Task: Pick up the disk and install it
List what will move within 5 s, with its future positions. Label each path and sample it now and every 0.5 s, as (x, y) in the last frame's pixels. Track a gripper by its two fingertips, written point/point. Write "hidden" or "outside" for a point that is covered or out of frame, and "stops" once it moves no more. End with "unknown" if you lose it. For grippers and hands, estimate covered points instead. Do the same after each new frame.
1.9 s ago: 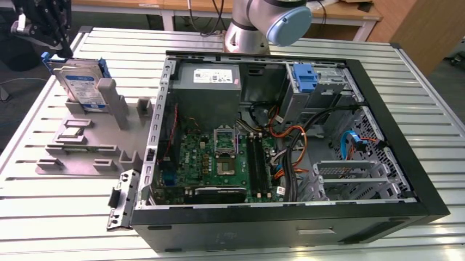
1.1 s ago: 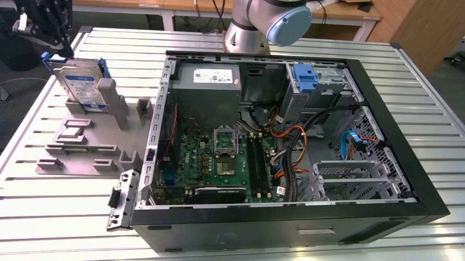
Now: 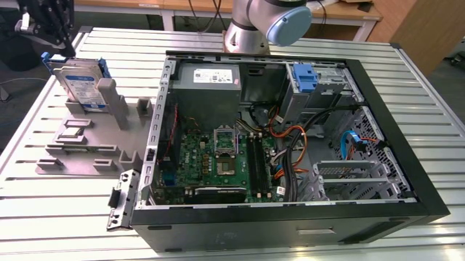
gripper: (70, 55)/(70, 55) (71, 54)/(71, 55) (72, 54)/(72, 55) (73, 54)/(73, 54) (73, 54)/(73, 54) (73, 54)/(73, 54) (74, 54)/(73, 55) (76, 50)/(70, 58) (78, 47)/(67, 60) stops

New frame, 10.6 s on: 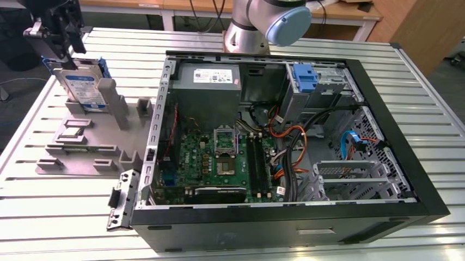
gripper: (81, 53)/(71, 68) (81, 54)/(73, 69) (82, 55)/(74, 71) (83, 57)/(76, 73) (83, 59)/(77, 75) (84, 62)/(78, 77) stops

